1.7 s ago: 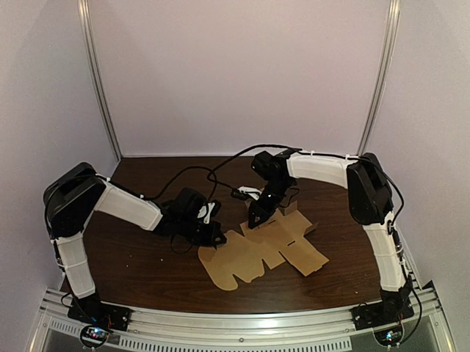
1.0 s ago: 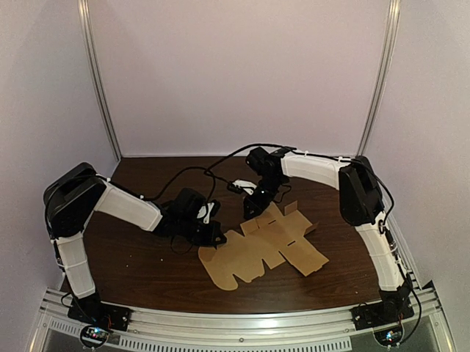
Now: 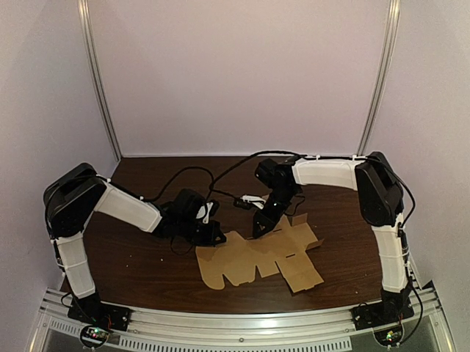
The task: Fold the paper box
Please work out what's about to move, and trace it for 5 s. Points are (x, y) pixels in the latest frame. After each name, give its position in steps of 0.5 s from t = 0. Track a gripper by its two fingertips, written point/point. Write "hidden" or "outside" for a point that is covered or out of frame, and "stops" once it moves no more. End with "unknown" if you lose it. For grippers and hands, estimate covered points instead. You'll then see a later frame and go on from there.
flat brown cardboard box blank: (263, 249) (262, 249) (259, 250) (254, 251) (249, 252) (258, 256) (258, 256) (259, 256) (259, 256) (258, 254) (252, 249)
left gripper: (216, 247)/(226, 241) (217, 247)/(226, 241) (203, 240)/(211, 235) (179, 228)/(185, 224) (160, 222)/(164, 218) (194, 239)/(198, 235) (217, 240)/(220, 237) (247, 238)/(250, 234) (239, 249)/(244, 244) (237, 249)/(244, 237) (231, 242)/(239, 228)
right gripper: (253, 237)/(256, 239) (252, 242)/(255, 244) (249, 245)/(252, 247) (244, 246)/(248, 247) (239, 247)/(244, 248) (255, 239)/(259, 240) (297, 234)/(300, 236) (318, 223)/(321, 225) (322, 226)/(325, 228) (305, 245)/(308, 248) (288, 264)/(293, 266)

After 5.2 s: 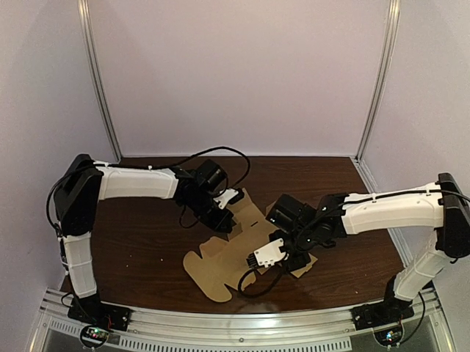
flat brown cardboard box blank: (248, 246) (246, 246) (244, 247) (242, 247) (242, 246) (244, 248) (247, 254) (248, 257) (249, 257) (250, 255) (251, 251)
left gripper: (228, 238)/(236, 224) (226, 238)/(232, 224) (223, 239)/(229, 226) (222, 240)/(227, 229) (222, 241)/(226, 233) (224, 243)/(229, 234) (225, 247)/(232, 238) (221, 243)/(226, 236) (207, 242)/(213, 239) (202, 268)/(213, 266) (205, 266)/(216, 263)
right gripper: (282, 271)/(287, 273) (275, 280)/(280, 282) (270, 283)/(276, 285) (269, 281)/(275, 283) (267, 277)/(273, 279) (263, 275)/(269, 278) (258, 275)/(264, 278) (257, 278)/(263, 280) (256, 277)/(262, 279) (255, 274)/(261, 277) (254, 269)/(259, 271)

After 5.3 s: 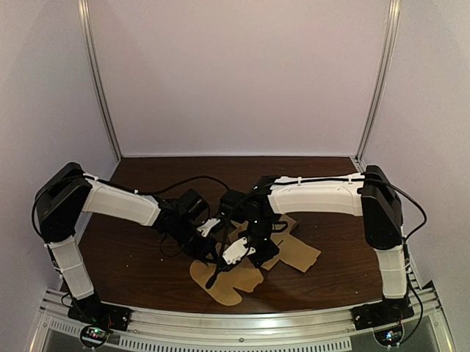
flat brown cardboard box blank: (252, 249) (251, 248) (251, 248) (250, 247) (248, 245) (247, 244) (246, 244) (246, 243) (246, 243) (243, 242) (242, 241)
left gripper: (207, 265)/(218, 262) (216, 248)/(227, 247) (222, 256)/(230, 255) (226, 262)/(231, 260) (226, 262)/(232, 260) (227, 261)/(232, 260) (228, 261)/(233, 260) (228, 261)/(233, 260) (229, 261)/(234, 260) (228, 259)/(233, 257) (223, 247)/(228, 245)
right gripper: (254, 265)/(258, 268) (280, 259)/(284, 261) (276, 262)/(281, 264) (270, 260)/(275, 262) (263, 254)/(268, 256) (260, 253)/(266, 255) (262, 251)/(267, 253) (263, 250)/(268, 252) (264, 248)/(269, 250) (255, 235)/(261, 238) (259, 232)/(264, 235)

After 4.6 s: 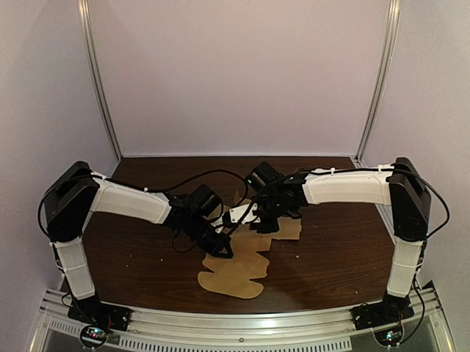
flat brown cardboard box blank: (242, 241) (242, 241) (242, 241) (242, 241) (237, 240) (233, 239) (238, 232) (247, 236) (250, 239) stops
left gripper: (228, 258)/(233, 257) (222, 244)/(226, 242) (217, 233)/(221, 229) (219, 238)/(222, 235) (218, 243)/(222, 240) (219, 248)/(223, 245) (213, 239)/(217, 236) (218, 230)/(223, 227) (233, 223)/(237, 220) (236, 224)/(240, 221) (237, 225)/(242, 222)
right gripper: (252, 231)/(258, 234) (262, 233)/(266, 235) (271, 238)/(274, 240) (263, 249)/(266, 251) (257, 242)/(260, 244) (252, 235)/(255, 238) (257, 222)/(260, 225) (267, 220)/(270, 222) (272, 223)/(274, 226) (269, 226)/(271, 228) (265, 228)/(267, 230)

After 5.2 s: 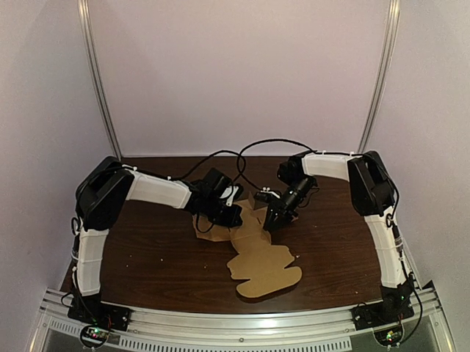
flat brown cardboard box blank: (251, 242) (246, 244) (240, 244) (239, 244) (237, 245) (235, 246) (234, 247) stops
left gripper: (238, 226)/(242, 223) (238, 226)/(243, 223) (239, 225)/(243, 222) (239, 225)/(243, 222) (239, 225)/(243, 222) (234, 227)/(238, 224) (220, 233)/(224, 230) (206, 239)/(211, 236) (200, 244)/(204, 241) (209, 246)/(213, 243) (218, 249)/(223, 246)
right gripper: (263, 229)/(266, 231) (258, 233)/(261, 236) (254, 238)/(257, 240) (253, 240)/(256, 242) (249, 241)/(252, 243) (245, 240)/(248, 243) (244, 241)/(247, 244) (242, 242)/(245, 245) stops

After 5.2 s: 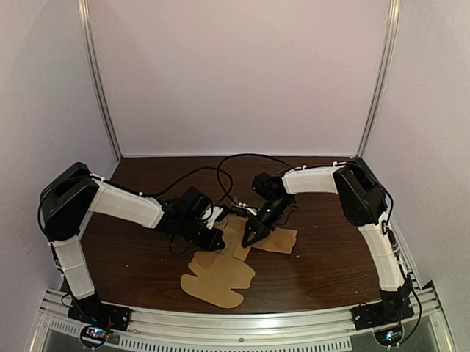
right gripper: (242, 245)/(245, 248) (244, 250)/(247, 253) (248, 253)/(251, 256) (258, 245)/(261, 248) (249, 253)/(253, 256) (243, 256)/(247, 258) (241, 254)/(245, 256) (241, 256)/(245, 258) (245, 258)/(249, 260) (251, 257)/(255, 260) (249, 261)/(254, 263)

